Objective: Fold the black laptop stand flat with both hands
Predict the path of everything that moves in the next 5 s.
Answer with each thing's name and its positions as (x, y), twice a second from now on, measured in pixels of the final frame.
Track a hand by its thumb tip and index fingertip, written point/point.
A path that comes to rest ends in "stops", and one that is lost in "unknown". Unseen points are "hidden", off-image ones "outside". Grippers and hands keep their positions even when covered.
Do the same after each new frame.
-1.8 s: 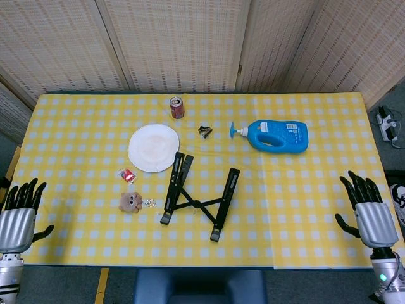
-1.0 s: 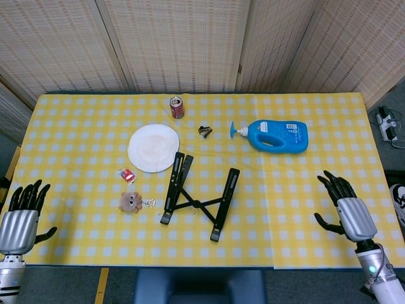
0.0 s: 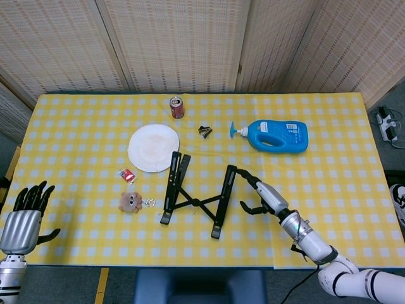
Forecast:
black laptop stand: (196, 194) (190, 193) (189, 196) (189, 198) (189, 199) (189, 199) (189, 200) (188, 200) (185, 205) stops
white paper plate: (153, 148) (153, 148) (153, 148) (153, 148) (153, 148) (153, 148) (153, 148) (153, 148) (145, 150) (142, 151) (142, 151)
left robot hand: (59, 229)/(54, 186) (61, 230)/(56, 186) (82, 228)/(82, 184) (97, 227)/(100, 184) (108, 226)/(113, 184) (107, 227)/(111, 184) (107, 228)/(111, 185) (107, 229)/(112, 185) (108, 228)/(112, 185) (106, 221)/(108, 177) (111, 225)/(114, 181)
right robot hand: (240, 202)/(235, 170) (228, 198)/(226, 171) (229, 217)/(217, 186) (229, 228)/(214, 197) (227, 236)/(209, 206) (218, 230)/(201, 207) (213, 223)/(198, 209) (212, 223)/(198, 210) (214, 224)/(199, 213) (218, 222)/(202, 210) (221, 222)/(203, 202)

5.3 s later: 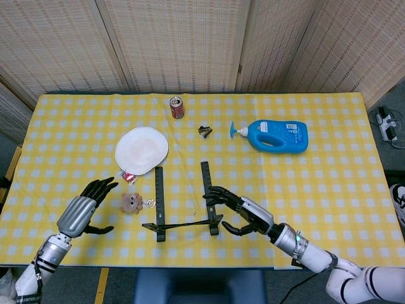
left robot hand: (113, 227)/(118, 184) (139, 232)/(146, 189) (153, 237)/(162, 194) (158, 229)/(166, 190) (157, 222)/(161, 195) (157, 221)/(159, 207) (157, 219)/(157, 210) (158, 220)/(157, 212) (159, 220)/(161, 208) (157, 222)/(163, 202) (155, 223)/(163, 200)
right robot hand: (222, 222)/(203, 197) (223, 223)/(204, 198) (223, 226)/(205, 202) (223, 234)/(203, 209) (223, 240)/(202, 215) (225, 236)/(205, 212) (227, 234)/(207, 211) (228, 234)/(209, 211) (231, 234)/(212, 210) (234, 231)/(219, 212) (233, 229)/(224, 217)

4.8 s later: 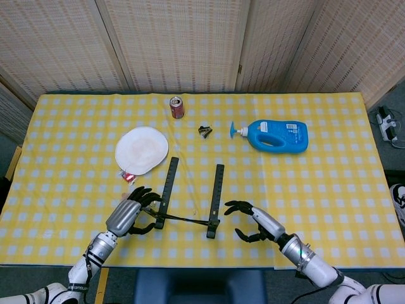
left robot hand: (154, 224)/(162, 200) (156, 223)/(163, 199) (156, 222)/(165, 198) (156, 223)/(165, 198) (156, 223)/(164, 197) (156, 222)/(163, 197) (156, 222)/(163, 196) (154, 223)/(162, 195) (148, 222)/(155, 190) (145, 217)/(153, 186) (148, 206)/(159, 177)
right robot hand: (235, 229)/(225, 214) (230, 227)/(224, 222) (224, 229)/(220, 226) (225, 234)/(221, 222) (221, 233)/(217, 219) (218, 232)/(215, 219) (215, 232)/(213, 218) (214, 231)/(205, 206) (212, 224)/(203, 184) (224, 204)/(220, 162) (229, 200)/(224, 167)

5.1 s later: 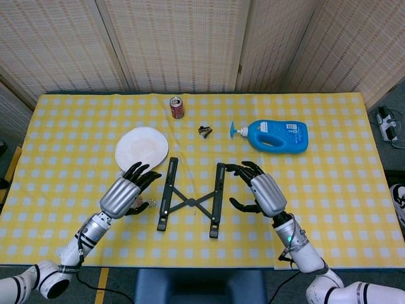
black laptop stand: (192, 198) (192, 198) (192, 198) (197, 201) (208, 205) (208, 205) (208, 205) (208, 205) (205, 206) (203, 206) (200, 208)
left robot hand: (148, 203)/(161, 175) (153, 191)/(171, 160) (159, 189)/(178, 160) (169, 195)/(189, 166) (173, 196)/(192, 165) (170, 194)/(189, 165) (172, 196)/(190, 166) (173, 197)/(191, 167) (175, 198)/(192, 168) (178, 201)/(196, 172) (183, 206)/(201, 175)
right robot hand: (230, 199)/(225, 168) (230, 208)/(223, 198) (227, 212)/(220, 202) (228, 213)/(220, 203) (234, 212)/(225, 202) (234, 213)/(227, 203) (239, 213)/(231, 203) (238, 214)/(231, 203) (231, 216)/(224, 206) (224, 217)/(217, 208) (214, 221)/(207, 213)

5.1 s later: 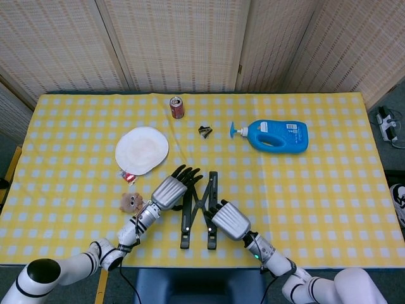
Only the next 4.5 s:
left robot hand: (184, 206)/(202, 176) (177, 204)/(195, 173) (166, 199)/(182, 166) (158, 197)/(172, 162) (156, 196)/(168, 160) (154, 196)/(167, 160) (153, 194)/(165, 158) (140, 189)/(147, 151) (110, 193)/(107, 153) (76, 213)/(65, 172)
right robot hand: (211, 222)/(204, 213) (205, 229)/(191, 216) (203, 233)/(182, 219) (202, 234)/(177, 223) (203, 234)/(174, 222) (198, 233)/(176, 221) (197, 231)/(176, 218) (220, 219)/(198, 197) (277, 207)/(263, 173) (331, 217)/(334, 176)

